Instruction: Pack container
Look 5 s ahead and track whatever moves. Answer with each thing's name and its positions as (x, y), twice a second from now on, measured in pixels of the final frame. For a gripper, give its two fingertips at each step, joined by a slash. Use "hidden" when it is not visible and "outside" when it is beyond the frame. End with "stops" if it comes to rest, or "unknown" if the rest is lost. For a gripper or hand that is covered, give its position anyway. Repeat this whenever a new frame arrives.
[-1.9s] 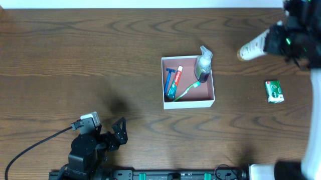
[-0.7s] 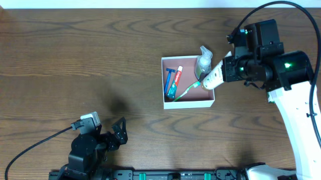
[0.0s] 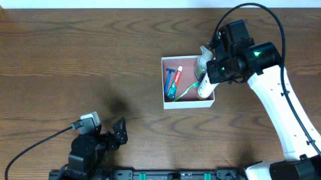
robot's right gripper: (213, 73)/(213, 73) (213, 73)/(213, 73) (211, 74)/(211, 74) (208, 76)/(208, 76) (206, 76)/(207, 76) (208, 76)/(208, 76) (209, 75)/(210, 75) (208, 75)/(215, 74) (207, 74)/(215, 73) (210, 53)/(225, 51) (264, 51)/(296, 58)

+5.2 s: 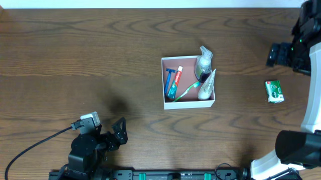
green soap box: (274, 91) (274, 91) (274, 91) (274, 91) (274, 91) (274, 91) (274, 91) (274, 91) (274, 92) (275, 89) (281, 69)
robot's right gripper: (271, 64)/(302, 71) (270, 68)/(300, 72) (264, 73)/(291, 72) (267, 85)/(292, 83) (264, 90)/(288, 88) (261, 93)/(284, 91) (265, 93)/(288, 93) (262, 94)/(284, 93) (263, 94)/(282, 94) (268, 94)/(278, 94) (275, 71)/(285, 72)

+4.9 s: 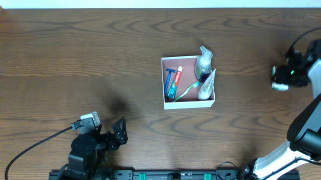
green soap box: (280, 78) (263, 38) (218, 24) (189, 38) (182, 51) (181, 61) (182, 67) (183, 73) (184, 76) (184, 78) (185, 78)
robot's right gripper: (274, 80)/(284, 82) (264, 35)/(273, 37) (211, 25)/(222, 24) (179, 38)/(192, 36) (174, 50)/(186, 51) (176, 60)/(188, 61) (177, 67)/(188, 68) (178, 73)/(189, 74) (180, 74)/(191, 75) (181, 79)/(192, 79) (181, 79)/(194, 79)

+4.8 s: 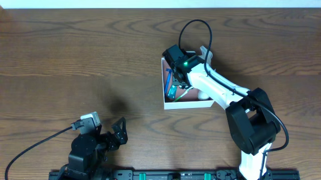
robot's left gripper: (101, 123)/(124, 119) (101, 123)/(124, 119) (101, 123)/(124, 119) (101, 123)/(124, 119) (101, 123)/(124, 119) (101, 123)/(124, 119) (101, 123)/(124, 119) (101, 123)/(124, 119) (97, 126)/(120, 120) (92, 106)/(118, 106) (94, 101)/(121, 106)
robot's right gripper: (181, 79)/(193, 79) (180, 79)/(194, 79) (174, 52)/(193, 51) (240, 31)/(273, 38) (287, 61)/(319, 76) (277, 77)/(304, 91) (273, 80)/(298, 94) stops

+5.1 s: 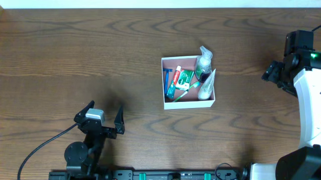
robot's right gripper: (272, 78)/(298, 92) (272, 78)/(298, 92) (272, 78)/(298, 92) (272, 78)/(298, 92) (272, 78)/(298, 92) (273, 78)/(299, 92) (286, 74)/(314, 93) (284, 75)/(308, 95) (265, 97)/(288, 110) (249, 100)/(271, 109) (249, 100)/(272, 107)

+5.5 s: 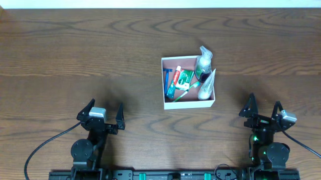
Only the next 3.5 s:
robot's right gripper: (253, 95)/(276, 101) (249, 96)/(274, 102) (244, 98)/(270, 102) stops

